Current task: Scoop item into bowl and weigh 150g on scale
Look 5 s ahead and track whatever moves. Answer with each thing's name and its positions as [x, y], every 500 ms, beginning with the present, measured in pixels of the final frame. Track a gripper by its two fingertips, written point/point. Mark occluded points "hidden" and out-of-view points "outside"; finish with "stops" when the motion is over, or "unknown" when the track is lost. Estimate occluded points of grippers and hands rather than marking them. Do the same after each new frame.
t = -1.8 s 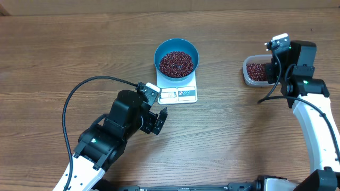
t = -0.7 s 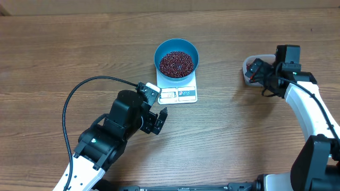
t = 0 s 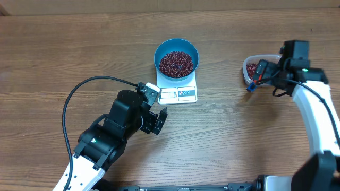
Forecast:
robot's right gripper: [260, 71]/[286, 79] [266, 76]/[297, 80] stops

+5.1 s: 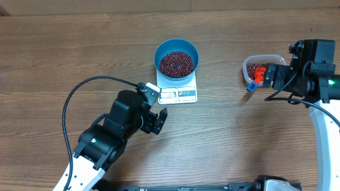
robot's left gripper: [139, 96]/[164, 110] [139, 96]/[164, 110] [139, 96]/[164, 110] [139, 96]/[164, 110] [139, 97]/[164, 110] [139, 96]/[164, 110] [139, 97]/[164, 110] [138, 97]/[164, 111] [119, 107]/[147, 117] [102, 102]/[132, 109] [90, 104]/[121, 108]

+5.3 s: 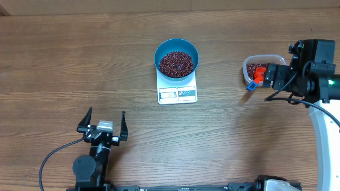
robot's right gripper: [266, 76]/[297, 81] [266, 76]/[297, 81] [266, 76]/[297, 81] [266, 76]/[297, 81] [268, 76]/[299, 80] [262, 52]/[293, 53] [251, 71]/[278, 69] [248, 95]/[275, 94] [248, 106]/[273, 106] stops

